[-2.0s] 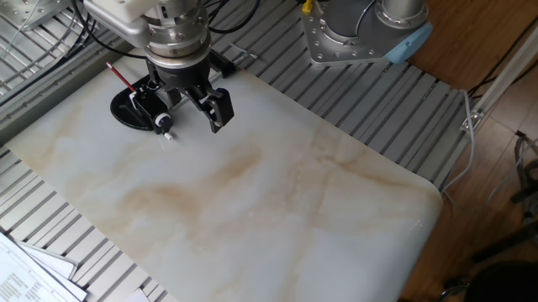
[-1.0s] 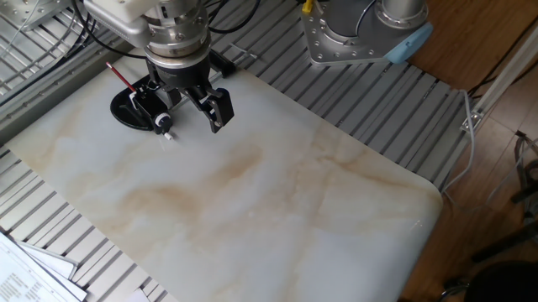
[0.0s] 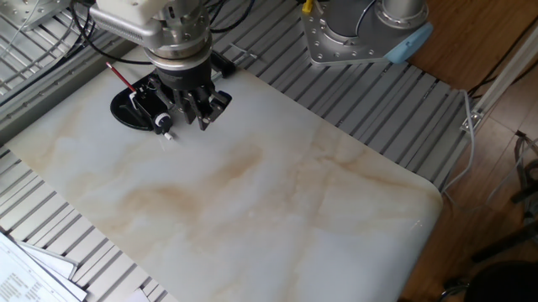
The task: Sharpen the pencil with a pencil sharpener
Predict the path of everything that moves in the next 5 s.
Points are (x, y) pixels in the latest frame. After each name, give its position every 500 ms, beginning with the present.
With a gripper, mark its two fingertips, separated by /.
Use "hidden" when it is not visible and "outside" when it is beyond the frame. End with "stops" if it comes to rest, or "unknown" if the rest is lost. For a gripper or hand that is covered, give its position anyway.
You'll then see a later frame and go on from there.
gripper: (206, 124)/(191, 118) (202, 123)/(187, 117) (205, 125)/(190, 119) (209, 127)/(191, 121) (207, 132)/(189, 125) (208, 133)/(190, 127) (212, 130)/(194, 125) (204, 116)/(186, 115) (206, 114)/(181, 116) (192, 111)/(164, 122) (181, 116)/(155, 129)

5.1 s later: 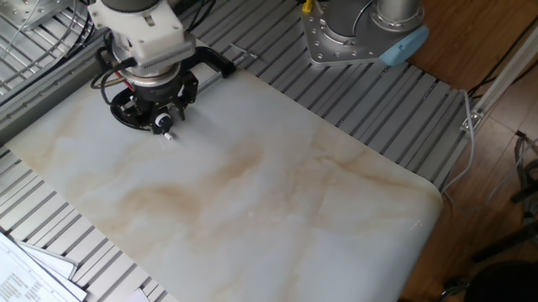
gripper: (180, 117)/(154, 129) (181, 117)/(157, 129) (181, 125)/(158, 138) (181, 131)/(158, 143) (185, 133)/(162, 146) (185, 129)/(161, 143) (185, 128)/(162, 142) (186, 128)/(161, 142) (191, 128)/(166, 141) (200, 126)/(175, 139) (207, 119)/(182, 132)

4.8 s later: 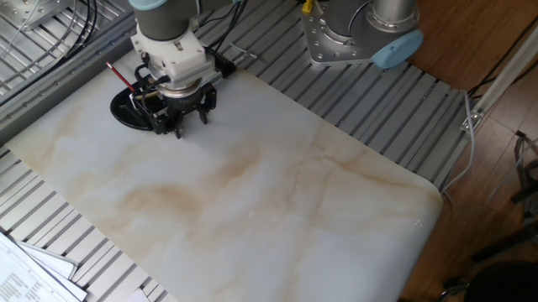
pencil sharpener crank handle: (171, 128) (170, 126) (170, 124) (169, 122) (167, 122) (165, 123) (161, 126) stops
gripper: (204, 123)/(179, 135) (207, 118)/(186, 129) (194, 121)/(194, 121) (184, 115)/(183, 115) (174, 116)/(174, 116) (175, 119)/(150, 138) (170, 129)/(146, 148) (166, 136)/(142, 155) (170, 138)/(146, 157) (166, 132)/(163, 134) (162, 132)/(162, 132)

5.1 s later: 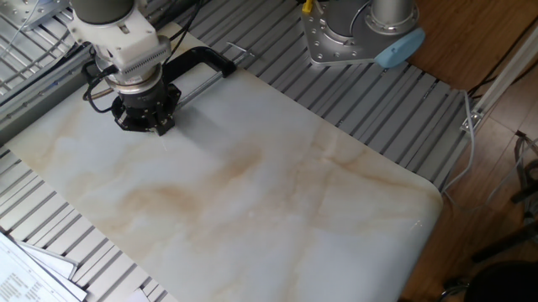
gripper: (161, 132)/(160, 132) (158, 132)/(157, 132) (157, 143)/(157, 143) (160, 153)/(159, 153) (157, 146)/(157, 147) (161, 138)/(160, 139) (162, 142)/(162, 142) (172, 148)/(171, 148) (169, 144)/(168, 144) (158, 147)/(158, 147) (158, 147)/(157, 148)

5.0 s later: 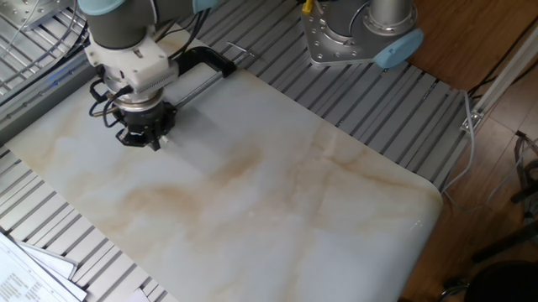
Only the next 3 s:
pencil sharpener crank handle: (164, 132) (167, 130) (171, 128) stops
gripper: (155, 148)/(155, 148) (167, 146)/(167, 146) (176, 139)/(175, 140) (180, 133)/(179, 134) (187, 123)/(166, 134) (170, 132)/(170, 132) (172, 138)/(171, 138)

